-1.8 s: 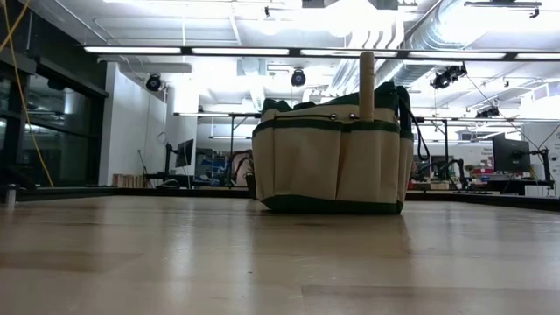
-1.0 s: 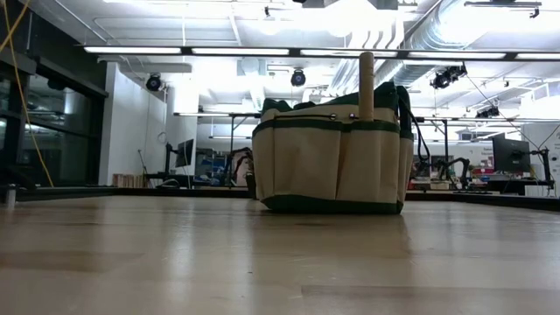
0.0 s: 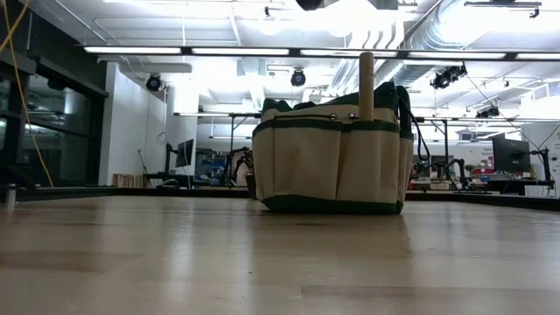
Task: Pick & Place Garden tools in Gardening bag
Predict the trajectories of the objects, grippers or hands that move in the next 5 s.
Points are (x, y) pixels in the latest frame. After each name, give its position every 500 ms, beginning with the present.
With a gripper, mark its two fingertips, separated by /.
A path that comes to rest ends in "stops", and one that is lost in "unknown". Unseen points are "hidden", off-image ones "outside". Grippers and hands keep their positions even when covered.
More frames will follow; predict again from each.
wooden-handled garden trowel: hidden hidden hidden (317, 43) (319, 66) (318, 83) (313, 104) (315, 115) (318, 118) (323, 115) (324, 115)
robot's left gripper: outside outside outside outside (333, 10)/(337, 4) (334, 40)/(338, 35) (333, 59)/(338, 55) (331, 73)/(336, 69) (335, 76)/(340, 72) (327, 72)/(342, 54) (286, 36)/(295, 13)

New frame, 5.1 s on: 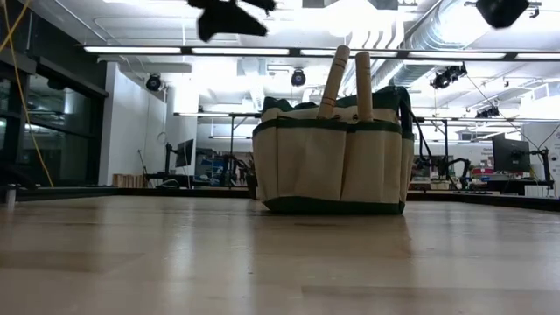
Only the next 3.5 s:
robot's left gripper: (270, 34)/(277, 10) (214, 34)/(210, 13) (170, 42)/(158, 11) (151, 62)/(139, 33) (152, 69)/(144, 43) (147, 88)/(143, 65) (146, 93)/(143, 70) (146, 93)/(143, 70)
robot's right gripper: outside outside outside outside/(458, 24) (472, 14)/(452, 38) (455, 54)/(440, 74) (438, 71)/(430, 88) (436, 72)/(429, 89)

